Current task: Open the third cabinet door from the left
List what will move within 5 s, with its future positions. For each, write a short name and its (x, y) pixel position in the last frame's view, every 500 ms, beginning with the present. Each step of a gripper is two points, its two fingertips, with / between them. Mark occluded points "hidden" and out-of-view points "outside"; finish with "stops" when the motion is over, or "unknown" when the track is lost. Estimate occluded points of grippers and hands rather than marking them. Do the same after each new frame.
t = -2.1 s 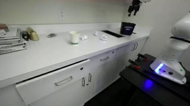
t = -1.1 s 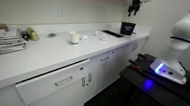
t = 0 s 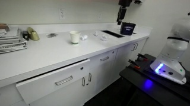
gripper: (117, 22)/(118, 24) (119, 24)/(123, 27) (114, 36)/(123, 42) (105, 60)/(119, 68) (105, 62)/(120, 69) (109, 80)/(124, 83) (106, 84)/(119, 84) (102, 86)/(114, 83) (96, 95)/(105, 87) (95, 92)/(102, 84) (93, 90)/(101, 82)

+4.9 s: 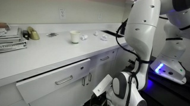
gripper: (95, 92)/(102, 84) (90, 86)/(97, 79) (89, 85)/(97, 79) (86, 84)/(95, 78) (83, 83)/(91, 79) (81, 83)/(90, 79) (81, 82)/(88, 78) (82, 81)/(84, 80) (83, 81)/(84, 81) (86, 86)/(87, 85) (88, 93)/(89, 93)

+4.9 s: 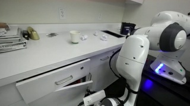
white cabinet door with metal handle: (64, 99) (64, 101) (59, 104) (47, 104) (40, 104) (40, 104) (36, 104) (33, 104) stops
gripper: (87, 91)/(88, 90) (89, 100)/(90, 100) outside outside outside outside outside outside outside outside outside

